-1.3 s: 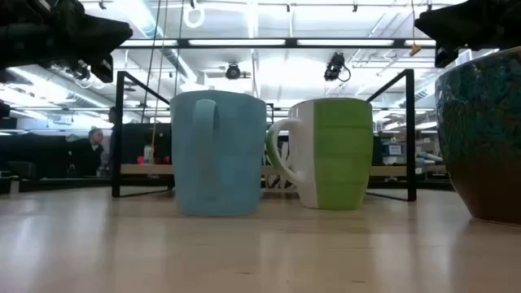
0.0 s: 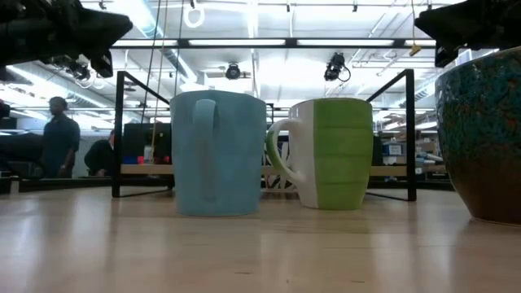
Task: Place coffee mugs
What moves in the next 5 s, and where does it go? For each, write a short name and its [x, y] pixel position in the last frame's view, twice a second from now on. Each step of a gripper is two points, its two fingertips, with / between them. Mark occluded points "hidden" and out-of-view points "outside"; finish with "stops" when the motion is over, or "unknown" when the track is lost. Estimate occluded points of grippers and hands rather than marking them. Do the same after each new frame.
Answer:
robot's left gripper: [133, 25]/[130, 22] [129, 9]/[126, 6] [134, 14]/[133, 10] [136, 16]/[136, 14] [150, 33]/[151, 31] [151, 38]/[151, 36] [151, 43]/[151, 41] [149, 40]/[150, 33] [149, 40]/[151, 34] [155, 42]/[157, 37] [155, 44]/[157, 39]
robot's right gripper: [417, 17]/[413, 23] outside [389, 20]/[390, 23] [359, 45]/[362, 47] [350, 65]/[354, 67] [341, 93]/[345, 94] [340, 105]/[342, 106] [341, 111]/[344, 111] [342, 119]/[345, 121] [331, 132]/[334, 134] [329, 134]/[331, 135]

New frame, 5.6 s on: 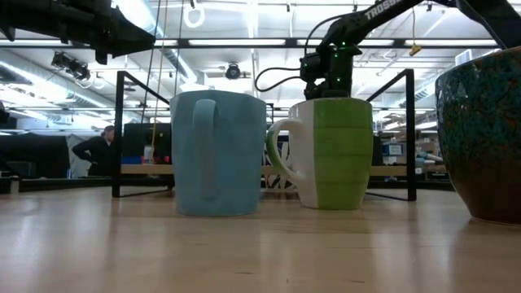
teal mug: hidden hidden hidden hidden hidden hidden hidden hidden [326, 105] [333, 112] [335, 121]
robot's right gripper: [333, 136]/[335, 137] [336, 142]/[338, 143] [334, 149]/[336, 150] [334, 149]/[335, 150] [334, 149]/[335, 149] [334, 144]/[334, 144] [332, 128]/[332, 128] [330, 111]/[331, 112] [323, 102]/[323, 103] [329, 109]/[328, 110] [329, 120]/[328, 121]

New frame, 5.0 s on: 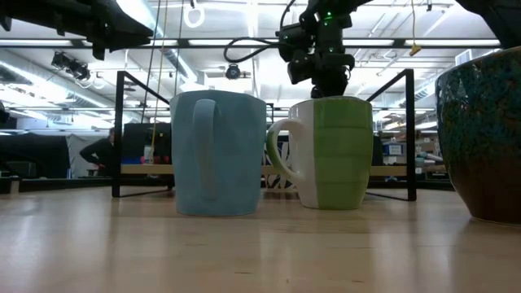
robot's left gripper: [153, 42]/[155, 36] [152, 44]/[155, 38] [152, 44]/[155, 38] [152, 45]/[155, 39] [159, 38]/[162, 32] [171, 29]/[173, 23] [170, 27]/[173, 21] [176, 31]/[178, 25] [185, 41]/[187, 36] [205, 68]/[207, 65] [224, 102]/[226, 100]
robot's right gripper: [329, 120]/[328, 121] [327, 121]/[326, 122] [328, 121]/[326, 123] [327, 118]/[326, 121] [322, 101]/[320, 105] [316, 70]/[315, 74] [320, 22]/[316, 33] [375, 48]/[362, 60] [359, 52]/[349, 61] [335, 41]/[329, 49] [339, 45]/[333, 54]

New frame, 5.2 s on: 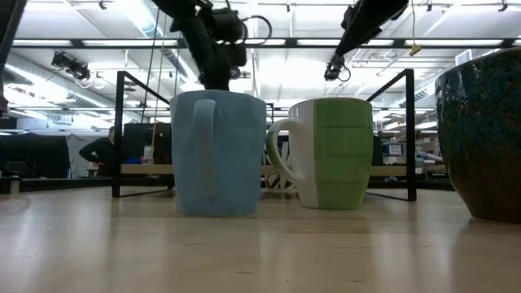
robot's left gripper: [232, 111]/[233, 110] [237, 134]/[238, 134] [217, 132]/[217, 133] [206, 135]/[208, 135] [205, 137]/[208, 137] [204, 148]/[206, 148] [193, 159]/[196, 159] [196, 160]/[197, 160] [196, 160]/[196, 160] [202, 135]/[202, 135] [209, 105]/[209, 105]
robot's right gripper: [344, 46]/[337, 56] [352, 76]/[345, 83] [351, 77]/[345, 84] [348, 72]/[341, 81] [348, 72]/[341, 80] [348, 71]/[341, 80] [345, 69]/[338, 78] stops

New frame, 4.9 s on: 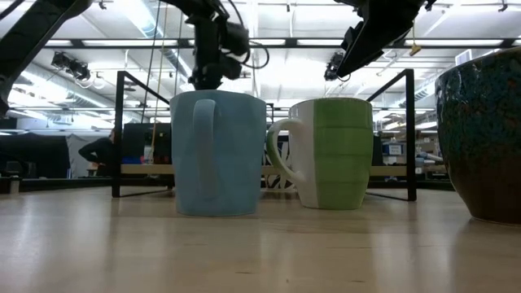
robot's left gripper: [208, 111]/[208, 111] [208, 76]/[209, 76] [199, 79]/[199, 79] [194, 109]/[193, 108] [195, 128]/[195, 128] [197, 128]/[197, 128] [197, 128]/[197, 128] [200, 128]/[199, 128] [199, 131]/[199, 131] [196, 131]/[195, 131] [195, 131]/[194, 131]

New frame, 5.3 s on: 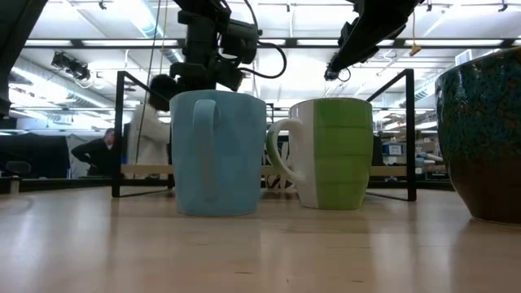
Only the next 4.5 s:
robot's left gripper: [194, 131]/[193, 131] [192, 125]/[189, 123] [220, 85]/[220, 81] [240, 66]/[241, 63] [222, 43]/[222, 38] [208, 55]/[207, 49] [206, 52]/[206, 46] [212, 58]/[211, 53] [207, 34]/[205, 27] [197, 39]/[196, 31]
robot's right gripper: [339, 61]/[332, 70] [338, 60]/[331, 70] [337, 59]/[331, 69] [338, 59]/[331, 69] [313, 45]/[309, 56] [305, 24]/[302, 35] [297, 21]/[295, 30] [290, 20]/[289, 28] [260, 17]/[261, 24] [254, 44]/[256, 50]

